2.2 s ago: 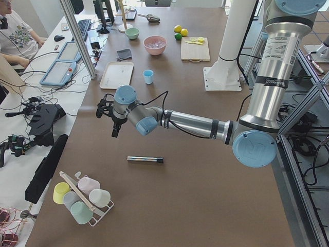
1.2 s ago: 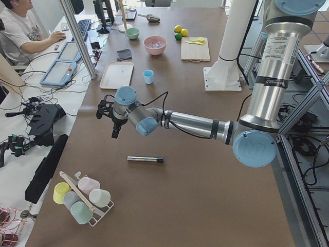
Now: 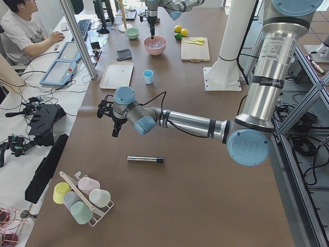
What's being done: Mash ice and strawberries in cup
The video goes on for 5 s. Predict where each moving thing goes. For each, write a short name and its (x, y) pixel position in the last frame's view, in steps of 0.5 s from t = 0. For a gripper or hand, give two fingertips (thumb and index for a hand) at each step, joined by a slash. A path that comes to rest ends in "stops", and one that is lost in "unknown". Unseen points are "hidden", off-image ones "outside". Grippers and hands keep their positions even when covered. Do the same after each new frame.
clear ice cube: hidden hidden hidden hidden hidden hidden hidden hidden (154, 44) (151, 41) (149, 48)
robot's right gripper: (151, 38)/(150, 32) (152, 44)/(150, 39) (154, 44)/(152, 39) (155, 45)/(154, 39) (156, 46)/(155, 41) (155, 46)/(154, 41) (154, 45)/(153, 41) (153, 45)/(153, 42) (153, 45)/(153, 43) (149, 40)/(149, 38) (145, 41)/(145, 40)

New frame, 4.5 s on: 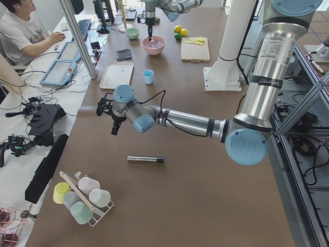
clear ice cube: (151, 41) (148, 49) (146, 57) (147, 64) (148, 70) hidden hidden hidden hidden hidden hidden
robot's right gripper: (149, 40)/(148, 38) (145, 42)/(145, 40) (143, 57)/(143, 55) (142, 66)/(142, 64) (145, 70)/(146, 68) (146, 71)/(146, 69) (143, 71)/(144, 69) (141, 70)/(142, 64) (141, 50)/(141, 44) (148, 41)/(147, 36) (151, 42)/(149, 38)

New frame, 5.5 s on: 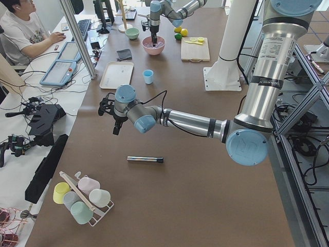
robot's right gripper: (152, 45)/(151, 41) (153, 46)/(152, 42) (152, 46)/(152, 43) (152, 46)/(151, 44) (151, 45)/(151, 43) (147, 40)/(147, 39) (143, 48)/(143, 47) (143, 62)/(143, 60) (145, 69)/(145, 67) (146, 71)/(147, 68) (144, 72)/(145, 67)

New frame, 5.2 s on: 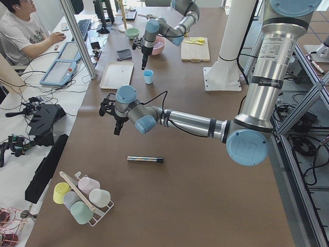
robot's right gripper: (141, 69)/(143, 62) (140, 47)/(140, 41) (145, 41)/(143, 35) (147, 42)/(145, 38) (149, 43)/(146, 40) (151, 47)/(148, 43) (152, 48)/(148, 45) (152, 49)/(149, 46) stops

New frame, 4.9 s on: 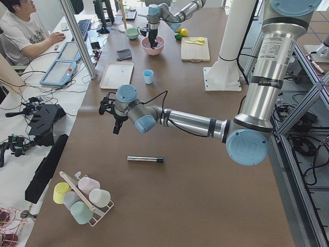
robot's left gripper: (117, 131)/(121, 118) (117, 131)/(122, 118) (117, 131)/(122, 117) (117, 132)/(122, 118) (118, 131)/(123, 117) (119, 132)/(124, 118) (119, 131)/(124, 117) (119, 131)/(124, 117) (120, 132)/(126, 119) (122, 126)/(126, 113) (126, 112)/(131, 100)
robot's right gripper: (152, 49)/(150, 47) (152, 49)/(150, 47) (150, 44)/(149, 43) (147, 45)/(146, 44) (146, 58)/(145, 56) (145, 66)/(145, 64) (145, 68)/(145, 66) (146, 70)/(146, 67) (146, 71)/(146, 66) (145, 64)/(144, 56) (143, 35)/(142, 29)

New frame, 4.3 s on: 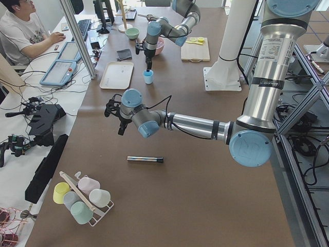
red strawberry: hidden hidden hidden (137, 116) (137, 116) (137, 116) (136, 115) (136, 115) (135, 113) (140, 89) (145, 67)
person's left hand: outside outside outside outside outside outside outside outside (62, 12)/(64, 9) (71, 17)/(75, 15) (79, 21)/(85, 20)
robot's left gripper: (121, 132)/(126, 118) (123, 118)/(128, 106) (130, 109)/(136, 98) (132, 114)/(137, 104) (132, 118)/(137, 108) (133, 118)/(137, 111) (134, 118)/(137, 112) (135, 117)/(136, 114) (132, 113)/(134, 110) (134, 87)/(135, 84) (144, 68)/(145, 65)
robot's right gripper: (146, 70)/(145, 62) (144, 50)/(143, 43) (145, 22)/(143, 17) (151, 10)/(148, 5) (154, 6)/(151, 1) stops

